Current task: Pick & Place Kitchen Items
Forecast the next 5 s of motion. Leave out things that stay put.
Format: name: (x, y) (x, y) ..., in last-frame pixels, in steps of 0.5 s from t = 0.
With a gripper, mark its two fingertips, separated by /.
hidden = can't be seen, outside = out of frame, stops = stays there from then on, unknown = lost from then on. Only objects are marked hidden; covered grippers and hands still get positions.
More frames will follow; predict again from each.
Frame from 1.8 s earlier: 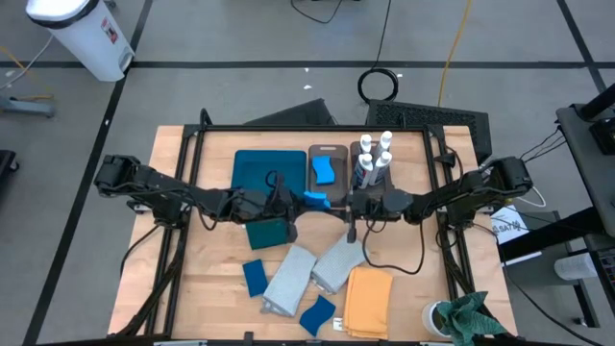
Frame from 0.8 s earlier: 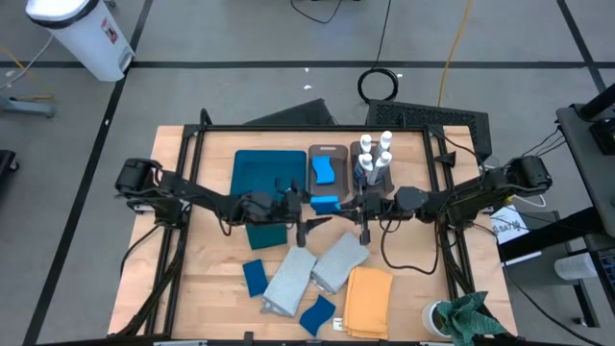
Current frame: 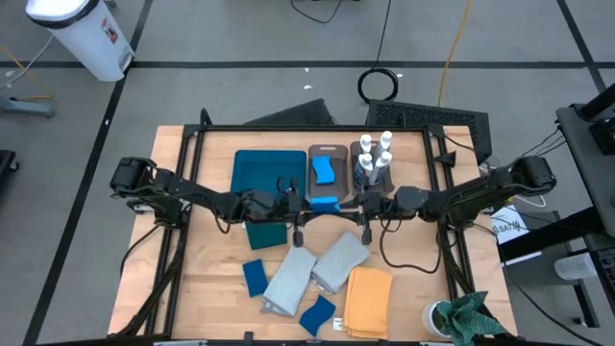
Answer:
blue sponge: (325, 204) (325, 205) (325, 205) (325, 206) (325, 206) (325, 199) (326, 190) (327, 182) (332, 176) (336, 172) (337, 173)
robot's left gripper: (328, 209)/(328, 211) (326, 209)/(326, 209) (326, 211)/(326, 213) (326, 212)/(326, 212) (326, 210)/(326, 211) (321, 197)/(323, 211) (316, 194)/(318, 212) stops
robot's right gripper: (333, 211)/(333, 208) (342, 214)/(341, 199) (336, 214)/(336, 199) (329, 209)/(330, 195) (323, 205)/(323, 201) (325, 177)/(325, 177) (324, 169)/(324, 169) (321, 179)/(321, 179) (325, 173)/(327, 165) (324, 170)/(328, 159) (332, 191)/(335, 179)

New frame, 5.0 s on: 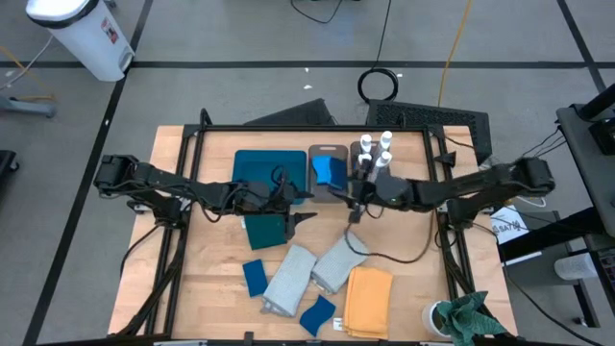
robot's left gripper: (315, 196)/(317, 213) (315, 200)/(317, 217) (307, 194)/(309, 213) (313, 201)/(315, 219) (307, 193)/(309, 212) (292, 221)/(293, 238) (254, 257)/(255, 274) (251, 259)/(255, 275) (250, 260)/(254, 273) (250, 261)/(251, 265) (251, 258)/(251, 258)
robot's right gripper: (332, 191)/(335, 179) (351, 192)/(353, 181) (351, 201)/(353, 190) (357, 205)/(357, 194) (348, 216)/(348, 207) (354, 211)/(354, 201) stops

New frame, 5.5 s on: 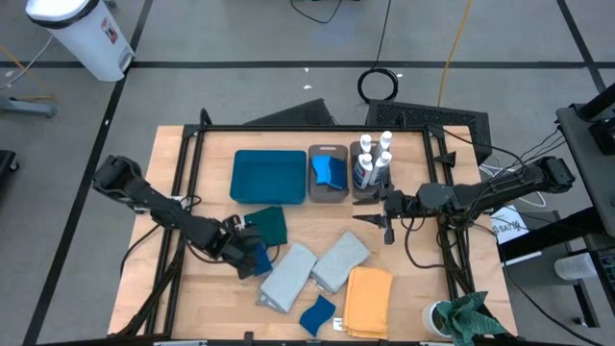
blue sponge: (258, 259) (285, 236) (298, 228) (311, 221) (327, 215) (349, 206) (349, 206) (342, 210) (342, 209) (340, 201) (324, 175)
robot's left gripper: (253, 247)/(253, 247) (281, 226)/(281, 226) (300, 211)/(300, 211) (308, 212)/(308, 213) (314, 215)/(314, 218) (314, 187)/(319, 203) (336, 191)/(337, 214) (336, 194)/(336, 211) (338, 204)/(338, 208) (331, 193)/(331, 194) (324, 172)/(324, 172)
robot's right gripper: (354, 213)/(353, 204) (342, 220)/(342, 210) (320, 236)/(320, 216) (313, 224)/(315, 209) (319, 223)/(319, 222) (347, 209)/(347, 209) (336, 212)/(336, 212) (334, 215)/(334, 215) (334, 215)/(334, 215) (339, 215)/(338, 207) (360, 216)/(358, 199)

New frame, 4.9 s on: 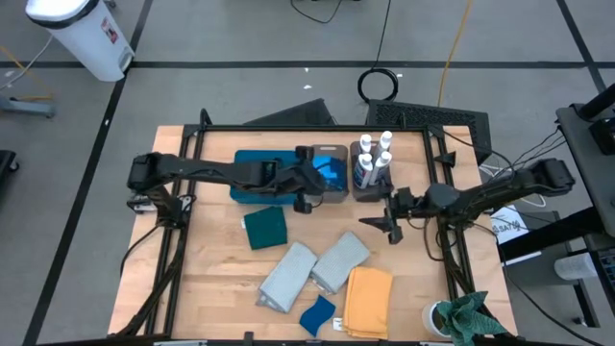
blue sponge: (317, 315) (317, 315) (317, 315) (317, 315) (317, 315) (317, 315) (317, 315) (316, 306) (314, 289) (313, 285) (314, 284)
robot's left gripper: (323, 174)/(323, 174) (326, 160)/(326, 161) (326, 174)/(326, 178) (321, 163)/(323, 179) (320, 180)/(323, 200) (314, 266)/(302, 285) (316, 301)/(302, 318) (319, 308)/(307, 325) (314, 278)/(309, 298) (310, 273)/(313, 293) (310, 275)/(312, 293)

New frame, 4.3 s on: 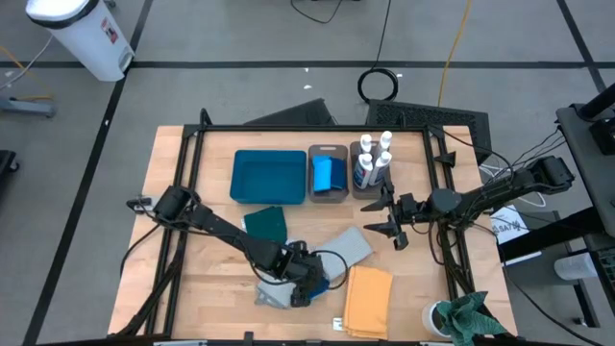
blue sponge: (313, 285) (314, 284) (314, 283) (317, 283) (328, 262) (340, 221) (322, 208) (300, 203) (313, 207) (333, 212) (334, 213)
robot's left gripper: (310, 268)/(312, 289) (310, 274)/(313, 294) (308, 283)/(309, 291) (307, 292)/(307, 293) (326, 256)/(327, 257) (336, 218)/(336, 218) (320, 206)/(320, 206) (291, 199)/(291, 199) (312, 205)/(312, 206) (330, 211)/(331, 212) (332, 212)/(332, 213)
robot's right gripper: (364, 224)/(361, 210) (364, 224)/(361, 210) (364, 224)/(361, 210) (364, 224)/(361, 210) (362, 222)/(360, 209) (356, 225)/(355, 212) (357, 226)/(355, 213) (356, 220)/(355, 207) (356, 220)/(355, 207) (353, 223)/(352, 210) (337, 229)/(337, 217)

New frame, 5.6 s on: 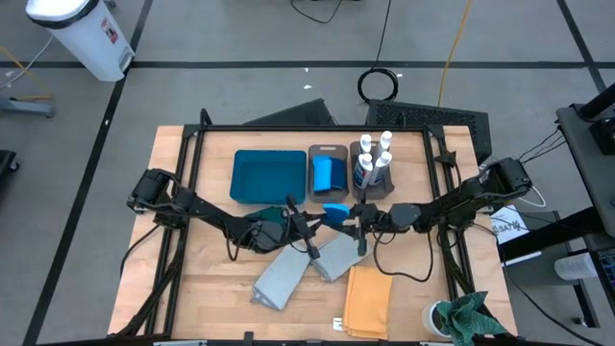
blue sponge: (338, 173) (338, 173) (338, 173) (338, 173) (338, 173) (338, 173) (338, 173) (338, 173) (338, 171) (338, 165) (337, 161)
blue sponge: (321, 175) (321, 175) (321, 175) (321, 175) (321, 175) (321, 175) (321, 175) (321, 175) (321, 172) (320, 166) (319, 161)
blue sponge: (335, 214) (335, 214) (342, 212) (341, 218) (340, 221) (339, 223) (336, 208) (331, 182) (328, 178) (328, 171) (328, 165)
blue sponge: (323, 170) (323, 170) (323, 170) (323, 170) (323, 170) (323, 170) (323, 170) (323, 170) (323, 168) (322, 162) (322, 158)
small gray bin: (328, 174) (328, 174) (328, 174) (328, 174) (328, 174) (328, 174) (328, 174) (328, 174) (327, 172) (326, 165) (326, 161)
robot's left gripper: (331, 214)/(331, 214) (331, 213)/(332, 215) (330, 211)/(332, 215) (330, 201)/(335, 212) (336, 218)/(337, 237) (335, 214)/(336, 226) (329, 207)/(329, 207) (325, 175)/(325, 175) (323, 168)/(323, 170) (321, 150)/(327, 166) (294, 163)/(302, 180)
robot's right gripper: (331, 225)/(331, 218) (331, 223)/(331, 222) (338, 220)/(338, 220) (339, 225)/(339, 225) (338, 236)/(338, 236) (337, 236)/(337, 236) (340, 229)/(340, 226) (349, 225)/(349, 221) stops

